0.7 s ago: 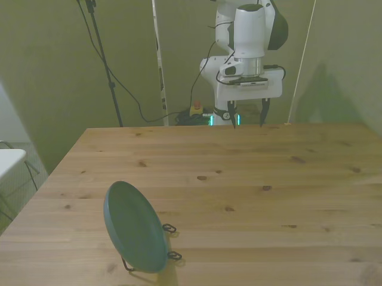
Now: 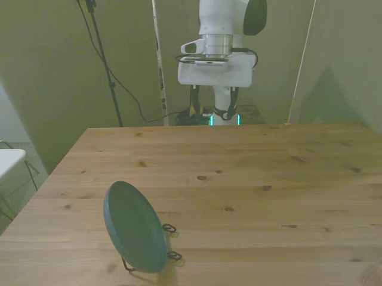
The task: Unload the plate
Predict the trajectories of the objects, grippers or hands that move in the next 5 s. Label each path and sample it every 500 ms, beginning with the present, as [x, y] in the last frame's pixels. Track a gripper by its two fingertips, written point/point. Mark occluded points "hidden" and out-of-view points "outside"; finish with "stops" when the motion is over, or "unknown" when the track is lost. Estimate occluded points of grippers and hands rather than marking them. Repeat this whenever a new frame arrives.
gripper: [202, 116]/[229, 118] [178, 125]/[207, 128] [154, 129]/[183, 136] [125, 148]/[154, 159] [108, 154]/[146, 166] [105, 152]/[141, 163] [113, 167]/[146, 176] [109, 176]/[144, 184] [105, 184]/[141, 193] [106, 185]/[142, 193] [113, 186]/[136, 191]

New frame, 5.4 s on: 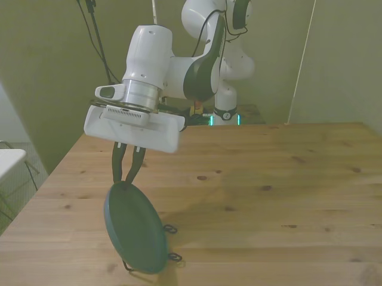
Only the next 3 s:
teal plate: [136, 228] [152, 209] [168, 191] [250, 157] [259, 149] [240, 156] [235, 161]
black wire plate stand: [146, 247] [154, 240] [163, 233] stops
gripper: [117, 186]/[129, 189] [121, 186]/[122, 186] [122, 171]/[122, 171] [203, 134]/[203, 134] [234, 139]/[234, 139] [206, 148]/[206, 148] [206, 158]/[206, 158]

